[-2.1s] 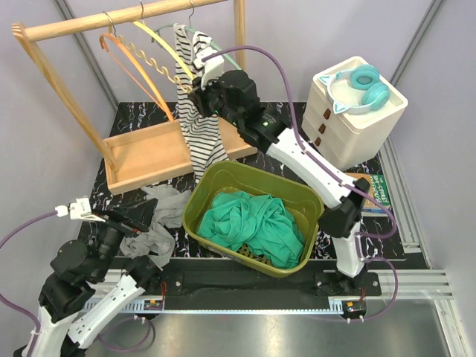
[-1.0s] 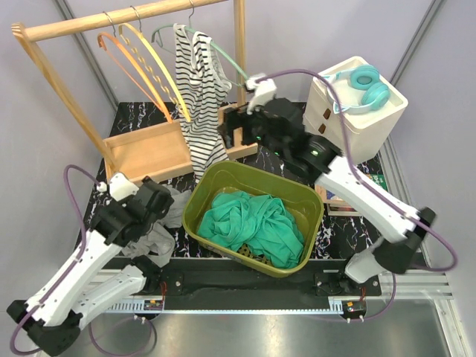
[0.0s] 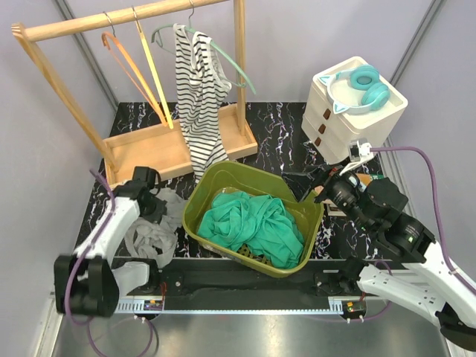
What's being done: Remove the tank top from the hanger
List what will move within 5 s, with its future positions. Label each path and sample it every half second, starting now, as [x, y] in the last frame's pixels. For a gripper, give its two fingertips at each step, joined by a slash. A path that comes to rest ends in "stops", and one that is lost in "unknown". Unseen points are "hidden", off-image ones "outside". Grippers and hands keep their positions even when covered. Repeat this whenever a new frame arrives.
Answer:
black-and-white striped tank top: [202, 103] [202, 103] [202, 103] [202, 103] [202, 103] [202, 103] [202, 103] [199, 100] [204, 98] [225, 92] [251, 120]
mint green hanger: [204, 54] [204, 54] [204, 54] [204, 54] [204, 54] [204, 54] [204, 54] [194, 47] [202, 46] [226, 46] [258, 95]
gray tank top: [155, 226] [174, 183] [200, 192] [259, 204] [244, 204] stops
orange hanger: [133, 74] [132, 76] [132, 77] [126, 77] [126, 77] [126, 77] [124, 77] [126, 76] [125, 79] [129, 75] [132, 78]
robot's left gripper: [162, 217]/[162, 216] [163, 173]/[163, 173] [188, 178]/[188, 179] [252, 183]/[252, 183] [220, 181]/[239, 190] [201, 198]/[220, 206] [197, 207]/[214, 215] [192, 210]/[210, 219] [191, 210]/[208, 219] [195, 212]/[212, 219] [210, 200]/[225, 208]
robot's right gripper: [283, 173]/[304, 166] [281, 174]/[303, 168] [285, 173]/[306, 167] [292, 171]/[315, 168] [291, 173]/[316, 170] [250, 142]/[278, 133] [233, 74]/[262, 61] [224, 84]/[226, 83] [230, 81]/[231, 80] [251, 82]/[253, 81] [286, 142]/[288, 141]

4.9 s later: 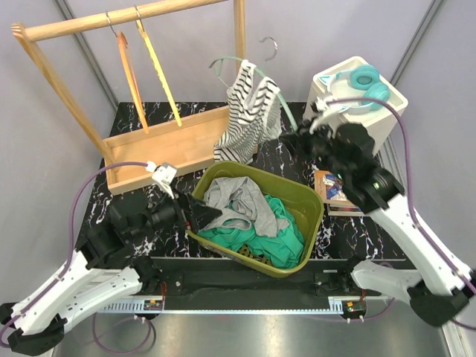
black-and-white striped tank top: [248, 117] [263, 137] [274, 151] [275, 156] [272, 157] [276, 161] [279, 166] [279, 170] [279, 176] [280, 182] [278, 184]
mint green hanger: [256, 90] [267, 118] [275, 136] [283, 145] [291, 159] [297, 152] [293, 139] [272, 136] [275, 143] [276, 149] [280, 144]
orange hanger: [132, 78] [133, 75] [135, 74] [136, 73] [137, 71] [138, 71] [138, 71] [136, 71] stops
robot's left gripper: [206, 203]/[221, 211] [233, 171]/[249, 181] [246, 132]/[271, 142] [260, 122]/[261, 122] [226, 108]/[226, 108] [216, 121]/[216, 121] [222, 146]/[225, 147] [221, 157]/[236, 170] [259, 140]/[276, 140] [268, 129]/[282, 127] [295, 118]/[295, 118]
robot's right gripper: [282, 135]/[283, 134] [299, 175]/[300, 174] [303, 189]/[304, 188] [306, 197]/[307, 196] [320, 215]/[321, 214] [339, 226]/[340, 225] [324, 199]/[325, 197] [306, 193]/[307, 192] [305, 200]/[306, 198] [306, 207]/[307, 205] [302, 209]/[304, 205]

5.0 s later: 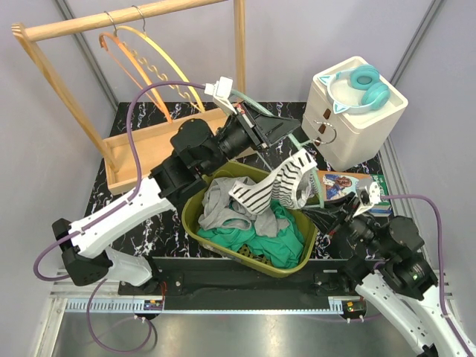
black-and-white striped tank top: [278, 184] [278, 203] [278, 211] [277, 212] [280, 211] [262, 178] [260, 210] [269, 221] [273, 220] stops
mint green hanger: [280, 144] [252, 129] [221, 136] [200, 153] [183, 165] [180, 168] [171, 171] [180, 164] [198, 162] [224, 163] [241, 159]
robot's left gripper: [295, 119]/[295, 119] [281, 121]/[282, 121] [255, 136]/[255, 137] [235, 166]/[235, 166] [222, 178]/[223, 178] [220, 181]/[220, 181] [211, 182]/[211, 182] [221, 176]/[222, 177] [221, 150]/[222, 150] [234, 142]/[234, 142] [237, 141]/[237, 139]
robot's right gripper: [301, 208]/[305, 204] [299, 206]/[315, 188] [281, 190]/[304, 189] [277, 185]/[300, 192] [274, 187]/[275, 187] [262, 150]/[262, 150] [255, 178]/[255, 178] [249, 202]/[265, 197] [286, 208]/[306, 198] [265, 225]/[273, 206] [276, 223]/[277, 222]

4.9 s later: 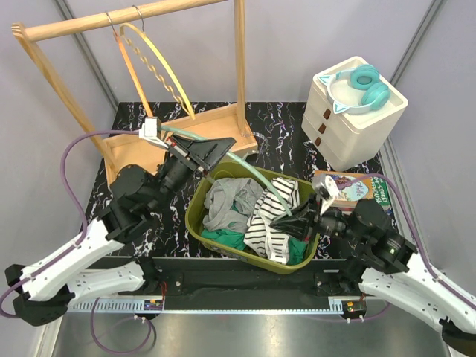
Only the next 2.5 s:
mint green hanger: [233, 164] [262, 147] [247, 123] [206, 63] [189, 48] [193, 51]
robot's left gripper: [232, 139]/[232, 139] [216, 150]/[216, 152] [163, 178]/[171, 185] [168, 199]/[180, 204] [170, 208]/[181, 213] [172, 212]/[182, 216]
robot's right gripper: [271, 221]/[272, 219] [302, 219]/[302, 218] [286, 183]/[288, 183] [229, 107]/[231, 106] [208, 90]/[210, 89] [198, 110]/[216, 106]

